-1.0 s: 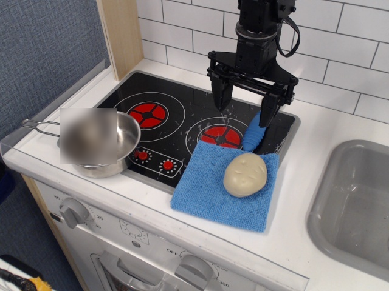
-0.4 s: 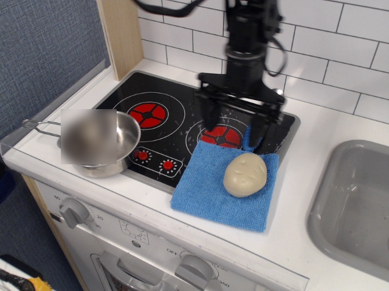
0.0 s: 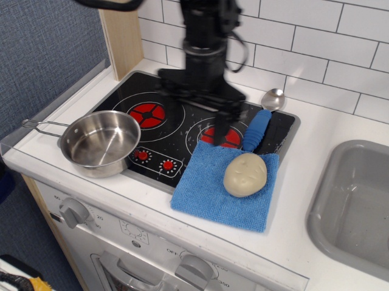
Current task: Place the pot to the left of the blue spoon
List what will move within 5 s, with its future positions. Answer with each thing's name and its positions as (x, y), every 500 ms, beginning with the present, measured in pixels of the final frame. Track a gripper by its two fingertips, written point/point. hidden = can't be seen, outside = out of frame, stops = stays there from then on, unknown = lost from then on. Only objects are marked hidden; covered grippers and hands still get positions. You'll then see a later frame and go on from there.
small steel pot: (98, 143) (98, 143) (98, 144) (97, 145) (140, 115) (180, 97) (197, 99) (200, 101) (195, 98) (202, 102) (202, 102)
black gripper: (174, 126)/(218, 144) (121, 148)/(163, 162) (115, 160)/(147, 171) (123, 159)/(138, 167) (169, 122)/(178, 130) (207, 106)/(216, 113) (222, 112)/(231, 118) (224, 115)/(232, 122) (220, 110)/(229, 117) (217, 98)/(247, 108) (212, 89)/(252, 101)

